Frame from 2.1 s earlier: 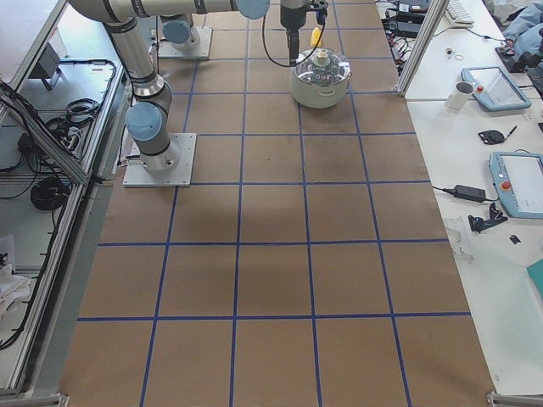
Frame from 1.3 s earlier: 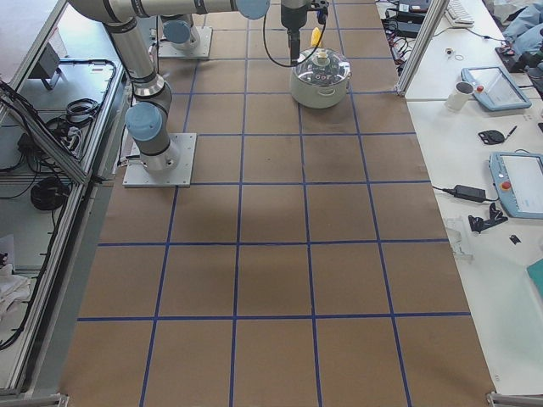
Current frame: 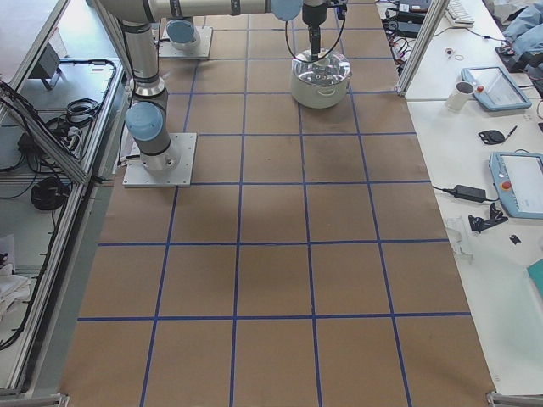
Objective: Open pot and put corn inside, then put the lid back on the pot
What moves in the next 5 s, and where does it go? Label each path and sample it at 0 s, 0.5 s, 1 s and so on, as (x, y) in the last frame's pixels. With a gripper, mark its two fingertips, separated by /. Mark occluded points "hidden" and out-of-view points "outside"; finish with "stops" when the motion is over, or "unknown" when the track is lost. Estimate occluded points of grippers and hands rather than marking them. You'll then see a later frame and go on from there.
glass pot lid: (321, 66) (321, 66) (321, 66) (321, 66) (321, 66) (321, 66) (321, 65) (317, 56) (308, 50) (287, 56) (285, 58)
yellow corn cob: hidden hidden (316, 37) hidden hidden hidden (316, 37) (319, 24) (322, 13) (323, 16) (324, 31)
robot's left gripper: outside/(301, 3) (321, 10)/(303, 13) (323, 23)/(306, 24) (325, 30)/(308, 31) (322, 37)/(306, 37) (322, 41)/(306, 41) (321, 44)/(307, 44) (319, 33)/(312, 33) (324, 7)/(317, 9) (323, 16)/(316, 19) (323, 39)/(316, 42)
robot's right gripper: (312, 48)/(314, 63) (319, 38)/(319, 53) (327, 48)/(327, 63) (327, 55)/(327, 69) (325, 55)/(325, 68) (324, 55)/(324, 67) (324, 57)/(325, 65) (323, 47)/(324, 55) (310, 37)/(311, 46) (291, 46)/(292, 55) (287, 49)/(289, 58)

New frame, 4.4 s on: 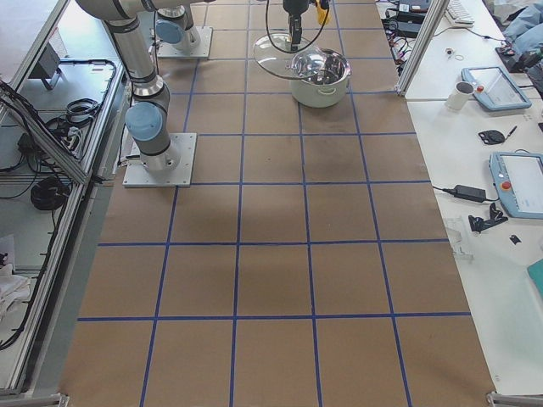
glass pot lid: (288, 55) (286, 57) (284, 59) (283, 61) (283, 61) (283, 61) (283, 62) (287, 62) (295, 61) (304, 61) (310, 61)
yellow corn cob: (322, 13) (324, 27) (325, 42) (327, 56) (326, 62) (323, 68) (316, 76) stops
robot's left gripper: (323, 12)/(317, 15) (323, 34)/(316, 37) (326, 48)/(319, 51) (328, 57)/(321, 60) (326, 66)/(319, 68) (330, 61)/(315, 67) (332, 39)/(313, 49) (327, 4)/(313, 13) outside/(316, 4) outside/(313, 0) outside/(304, 1)
robot's right gripper: (294, 44)/(295, 52) (288, 49)/(289, 58) (288, 49)/(289, 58) (287, 49)/(289, 58) (287, 49)/(288, 58) (287, 50)/(288, 59) (288, 50)/(289, 59) (288, 50)/(289, 58) (292, 49)/(293, 58) (312, 49)/(313, 57) (319, 50)/(320, 58)

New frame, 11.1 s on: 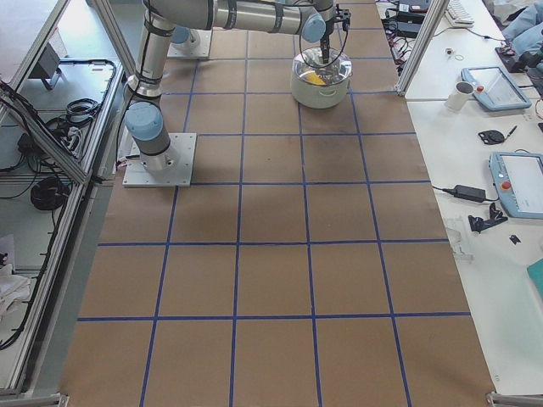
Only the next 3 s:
robot's right gripper: (326, 58)/(327, 66) (326, 59)/(327, 66) (325, 59)/(326, 66) (325, 58)/(326, 67) (324, 47)/(326, 61) (304, 45)/(307, 60) (286, 50)/(288, 66)

